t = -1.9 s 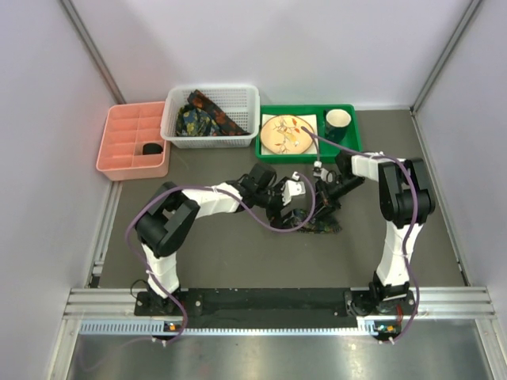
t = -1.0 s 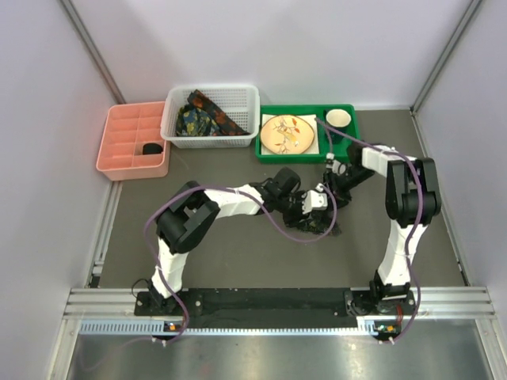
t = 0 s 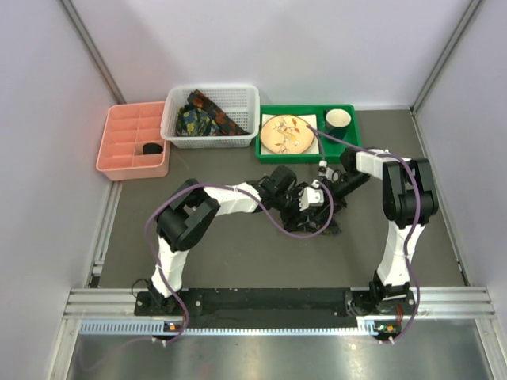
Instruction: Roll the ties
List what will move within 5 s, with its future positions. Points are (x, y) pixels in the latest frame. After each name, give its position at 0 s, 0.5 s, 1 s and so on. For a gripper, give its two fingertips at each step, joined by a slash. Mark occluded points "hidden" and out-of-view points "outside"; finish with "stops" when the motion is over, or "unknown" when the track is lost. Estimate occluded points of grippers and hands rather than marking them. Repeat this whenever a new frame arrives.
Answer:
dark patterned tie: (319, 223) (319, 223) (320, 224) (320, 224) (319, 223) (318, 222) (315, 221) (314, 218) (311, 212) (291, 184) (273, 178)
robot's left gripper: (304, 209)/(305, 231) (309, 217)/(310, 226) (309, 216)/(309, 227) (309, 216)/(309, 227) (309, 216)/(309, 227) (305, 209)/(308, 232) (302, 212)/(303, 235) (311, 214)/(311, 228) (286, 189)/(294, 213) (253, 167)/(266, 171) (262, 179)/(269, 173)
robot's right gripper: (316, 219)/(316, 219) (317, 219)/(317, 219) (328, 207)/(345, 216) (317, 218)/(332, 230) (319, 216)/(325, 220) (320, 218)/(320, 218) (317, 216)/(317, 216) (315, 215)/(315, 215) (315, 210)/(315, 210) (296, 180)/(296, 180) (276, 172)/(276, 172)

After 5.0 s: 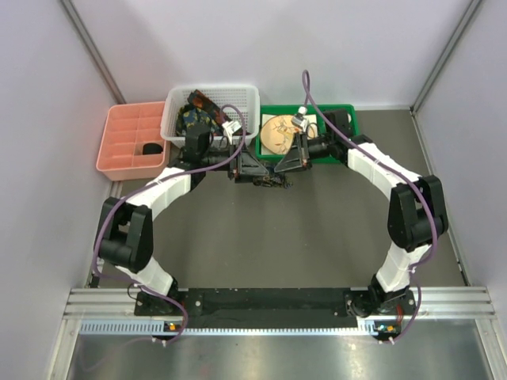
dark patterned tie: (272, 177) (268, 173) (246, 166) (179, 149) (147, 149) (143, 156) stops
robot's left gripper: (263, 179)/(269, 173) (266, 177)/(268, 173) (250, 168)/(254, 165) (165, 144)/(175, 145) (139, 150)/(151, 151) (138, 160)/(149, 159) (140, 167)/(152, 165) (144, 172)/(155, 171) (139, 169)/(162, 166) (135, 153)/(159, 152) (127, 139)/(153, 139)
robot's right gripper: (274, 171)/(274, 171) (272, 168)/(272, 168) (265, 159)/(272, 164) (274, 156)/(284, 159) (277, 158)/(287, 163) (279, 159)/(289, 165) (278, 160)/(289, 166) (279, 162)/(290, 167) (279, 164)/(290, 170) (280, 165)/(291, 171) (288, 158)/(300, 160)

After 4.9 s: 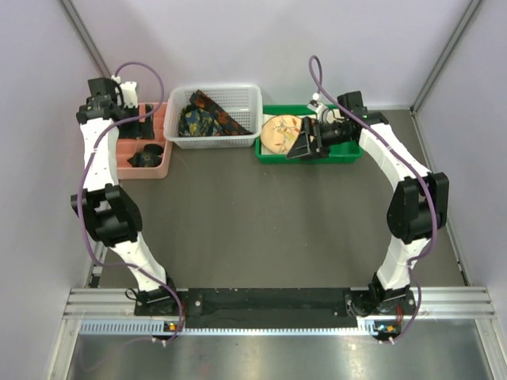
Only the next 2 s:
robot's left gripper: (126, 137)/(153, 137) (138, 158)/(161, 154) (142, 163)/(164, 160) (140, 158)/(163, 155) (147, 124)/(175, 127)
robot's right gripper: (287, 158)/(300, 160) (297, 165)/(310, 168) (302, 166)/(316, 170) (303, 166)/(317, 170) (319, 156)/(339, 153)

